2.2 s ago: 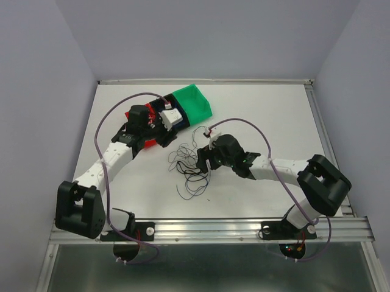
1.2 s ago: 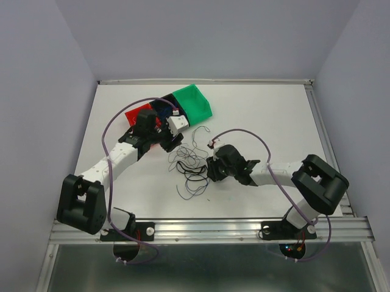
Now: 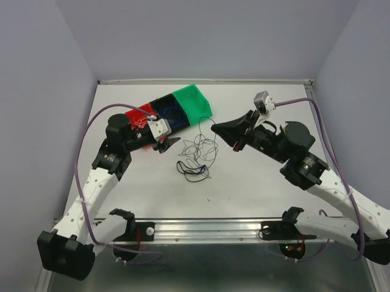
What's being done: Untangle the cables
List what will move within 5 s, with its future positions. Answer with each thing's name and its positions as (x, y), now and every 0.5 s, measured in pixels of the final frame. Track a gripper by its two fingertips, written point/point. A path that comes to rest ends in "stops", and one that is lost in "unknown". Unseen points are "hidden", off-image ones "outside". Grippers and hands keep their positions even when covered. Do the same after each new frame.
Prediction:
thin blue cable: (205, 148) (200, 158) (199, 155) (205, 143) (208, 121) (208, 101) (179, 104) (162, 88) (163, 77) (169, 90) (168, 103)
thin gray cable: (194, 151) (191, 158) (193, 158) (193, 158) (183, 155) (174, 153) stops
robot's left gripper: (174, 122)/(181, 138) (187, 124)/(189, 141) (199, 132)/(199, 146) (205, 144)/(205, 150) (207, 144)/(208, 150) (183, 118)/(190, 131) (148, 108)/(160, 114) (141, 111)/(151, 114) (137, 111)/(146, 114) stops
robot's right gripper: (211, 127)/(211, 127) (202, 128)/(202, 128) (200, 126)/(200, 126) (208, 105)/(208, 105) (223, 64)/(223, 64) (223, 57)/(223, 57) (180, 62)/(180, 62) (160, 54)/(160, 54) (165, 42)/(165, 42) (169, 64)/(169, 64) (172, 87)/(172, 87)

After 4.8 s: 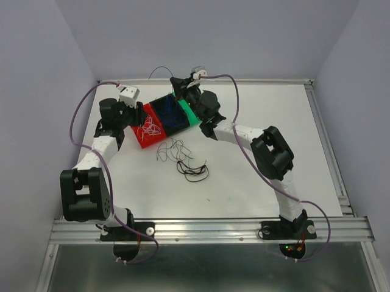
thin blue cable: (168, 101) (169, 106) (169, 111) (170, 115) (171, 117) (177, 125) stops
red bin: (146, 126) (146, 126) (146, 126) (146, 127) (147, 128) (154, 136) stops
black bin: (169, 115) (170, 115) (170, 116) (170, 117) (171, 118) (178, 127) stops
green bin: (193, 105) (193, 105) (193, 105) (193, 106) (194, 108) (202, 116) stops
robot's right gripper: (171, 78)/(171, 78) (172, 102)/(172, 102) (168, 112)/(168, 112) (171, 123)/(171, 123) (173, 126)/(173, 126) (181, 132)/(181, 132) (176, 120)/(183, 117) (173, 121)/(184, 114) (177, 142)/(184, 133) (178, 140)/(179, 138) (181, 134)/(181, 134)

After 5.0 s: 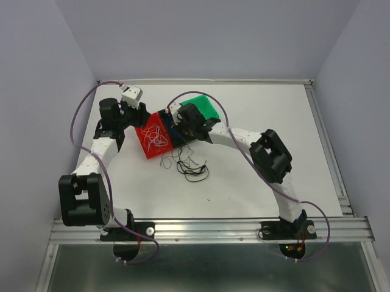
thin gray cable: (179, 157) (179, 156) (179, 156) (179, 156) (179, 156) (180, 156) (191, 149) (214, 122) (214, 107) (207, 102) (197, 100)
robot's left gripper: (142, 111)/(150, 114) (142, 110)/(150, 114) (142, 110)/(150, 114) (142, 110)/(151, 114) (144, 110)/(155, 115) (144, 110)/(156, 116) (144, 110)/(155, 116) (148, 111)/(159, 118) stops
robot's right gripper: (182, 133)/(182, 133) (189, 125)/(189, 125) (182, 129)/(182, 129) (179, 123)/(188, 118) (188, 159)/(203, 147) (181, 166)/(195, 154) (190, 152)/(190, 152) (218, 130)/(218, 130) (211, 113)/(211, 113) (205, 103)/(205, 103) (198, 109)/(198, 109)

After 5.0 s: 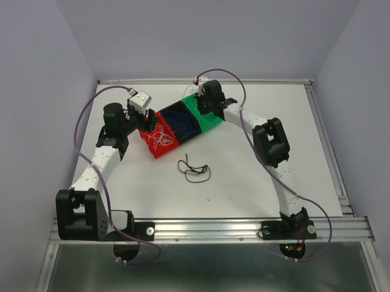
thin gray cable: (197, 100) (198, 104) (199, 105) (199, 105) (199, 105) (199, 105) (199, 105) (199, 105) (199, 106) (201, 109) (201, 109)
thick black cable: (194, 170) (194, 170) (194, 170) (194, 170) (194, 170) (195, 170) (199, 158) (207, 103) (205, 110) stops
robot's right gripper: (198, 109)/(198, 109) (199, 115)/(199, 115) (193, 95)/(202, 91) (199, 157)/(214, 146) (198, 177)/(207, 160) (195, 181)/(198, 170) (198, 162)/(198, 162) (206, 102)/(206, 102) (200, 113)/(201, 113) (196, 94)/(210, 87) (233, 137)/(252, 131)

